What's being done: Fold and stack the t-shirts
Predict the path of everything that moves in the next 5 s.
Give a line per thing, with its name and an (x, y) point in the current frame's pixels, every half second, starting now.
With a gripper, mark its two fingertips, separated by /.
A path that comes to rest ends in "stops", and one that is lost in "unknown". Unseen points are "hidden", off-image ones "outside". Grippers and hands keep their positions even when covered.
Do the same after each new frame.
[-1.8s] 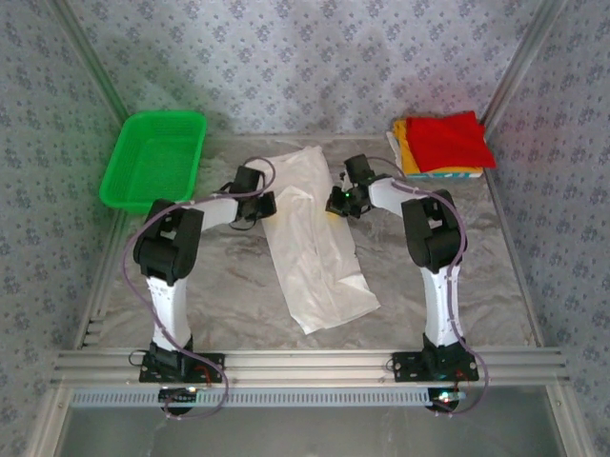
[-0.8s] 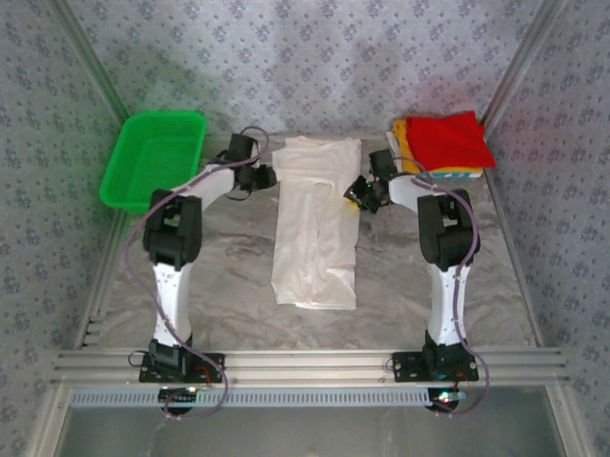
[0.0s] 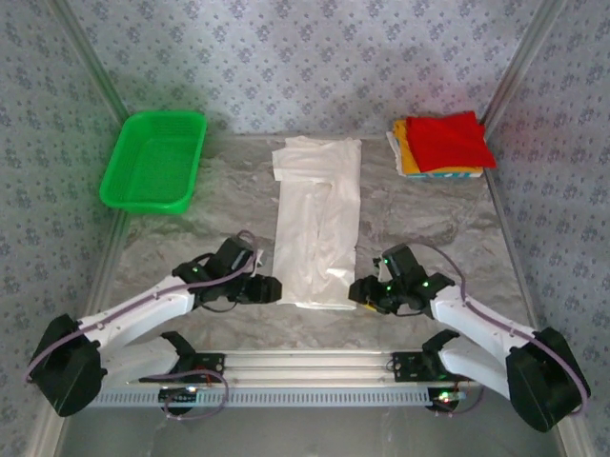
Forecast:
white t-shirt with red print: (316, 222) (316, 222) (317, 222) (319, 222) (320, 226) (320, 227) (320, 228) (320, 228) (319, 232) (319, 215) (319, 205)
robot's left gripper: (265, 294)/(280, 293) (273, 302)/(287, 300) (275, 302)/(283, 302) (285, 289)/(285, 289) (272, 307)/(272, 307) (264, 303)/(278, 303) (269, 304)/(282, 303) (283, 305)/(285, 305) (285, 306)/(285, 306) (288, 266)/(288, 266) (288, 227)/(288, 227)
robot's right gripper: (349, 297)/(361, 303) (342, 301)/(353, 306) (342, 298)/(351, 302) (347, 298)/(347, 298) (357, 303)/(358, 304) (360, 307)/(361, 307) (360, 307)/(360, 307) (359, 307)/(360, 307) (352, 308)/(353, 309) (354, 271)/(355, 271) (359, 226)/(360, 226)

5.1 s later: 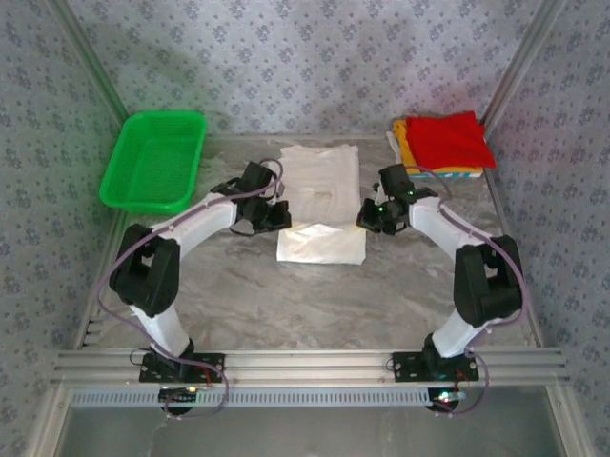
robot's left gripper: (288, 225)/(288, 225) (283, 214)/(283, 214) (273, 181)/(286, 179) (299, 215)/(303, 216) (308, 196)/(312, 197) (278, 161)/(284, 161) (311, 211)/(316, 212) (293, 171)/(296, 171) (272, 175)/(278, 175) (299, 237)/(301, 237) (294, 239)/(295, 239)
robot's right gripper: (359, 225)/(360, 225) (356, 206)/(356, 206) (351, 170)/(362, 176) (345, 207)/(346, 207) (341, 204)/(341, 204) (337, 196)/(337, 196) (336, 180)/(336, 180) (343, 176)/(344, 176) (349, 211)/(349, 211) (343, 231)/(343, 231) (345, 236)/(346, 236)

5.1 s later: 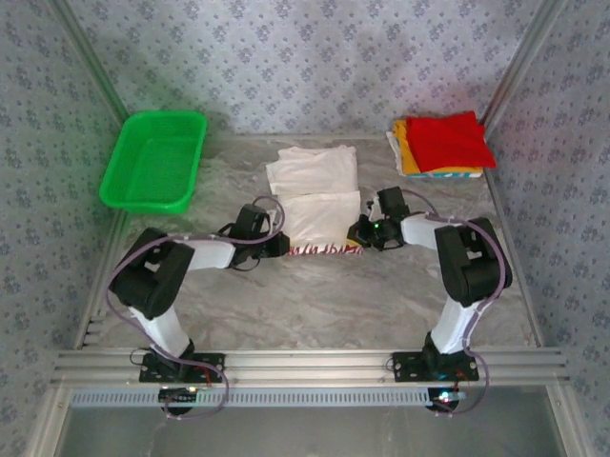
white t-shirt with red print: (317, 200) (317, 200) (317, 206) (316, 215) stops
robot's left gripper: (287, 245)/(289, 245) (300, 223)/(304, 222) (313, 245)/(315, 245) (295, 257)/(301, 256) (256, 270)/(270, 264) (267, 265)/(281, 259) (273, 264)/(285, 260) (289, 256)/(296, 254) (292, 255)/(292, 255) (289, 259)/(289, 259) (288, 259)/(288, 259)
robot's right gripper: (347, 238)/(348, 238) (327, 231)/(327, 232) (327, 243)/(327, 243) (331, 257)/(331, 257) (343, 248)/(347, 250) (341, 252)/(350, 255) (341, 251)/(349, 254) (345, 243)/(353, 247) (367, 252)/(376, 259) (360, 261)/(370, 268) (356, 259)/(365, 266)

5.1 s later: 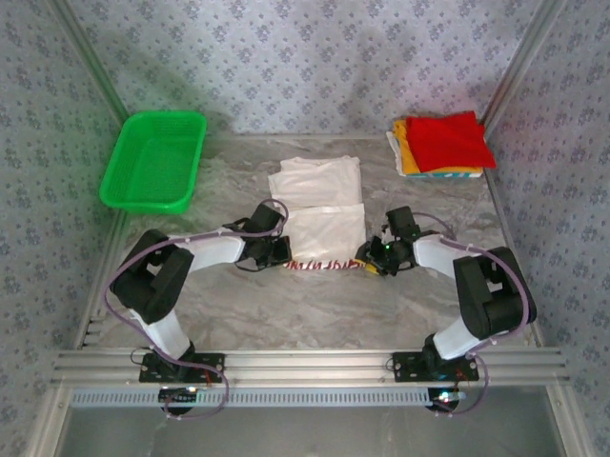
white t-shirt with red print: (320, 212) (315, 212) (312, 241) (307, 231) (306, 222) (306, 220) (306, 220) (306, 220) (308, 216) (310, 210) (313, 204)
robot's left gripper: (288, 258)/(288, 258) (283, 258)/(283, 258) (278, 291)/(278, 291) (274, 239)/(274, 239) (243, 187)/(260, 181) (282, 211)/(290, 210) (279, 232)/(286, 230) (252, 223)/(274, 213) (261, 228)/(278, 222) (269, 226)/(282, 222) (247, 220)/(272, 211)
robot's right gripper: (357, 259)/(365, 266) (357, 257)/(358, 258) (363, 295)/(364, 296) (360, 236)/(361, 236) (333, 168)/(348, 174) (323, 207)/(324, 207) (328, 226)/(329, 226) (335, 201)/(352, 209) (335, 209)/(355, 217) (320, 214)/(329, 219) (330, 206)/(331, 206)

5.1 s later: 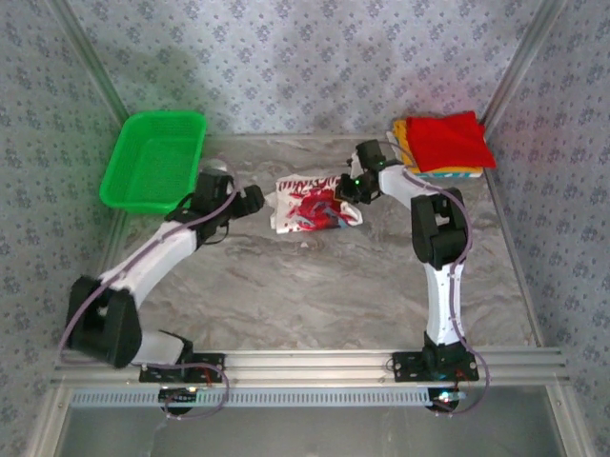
white t-shirt with red print: (314, 203) (343, 176) (373, 150) (398, 127) (417, 129) (435, 132) (447, 134) stops
robot's left gripper: (228, 206)/(257, 196) (212, 223)/(242, 212) (216, 225)/(246, 214) (216, 225)/(246, 215) (227, 214)/(257, 208) (236, 202)/(267, 205) (197, 210)/(234, 213) (156, 240)/(190, 232) (172, 223)/(206, 221) (171, 225)/(203, 223) (174, 216)/(205, 214)
robot's right gripper: (337, 197)/(338, 198) (375, 148)/(376, 148) (402, 121)/(403, 120) (420, 104)/(421, 103) (451, 101)/(453, 100) (461, 121)/(490, 110) (437, 127)/(476, 124) (416, 234)/(450, 237) (416, 220)/(449, 225) (408, 215)/(440, 217) (406, 215)/(439, 216)

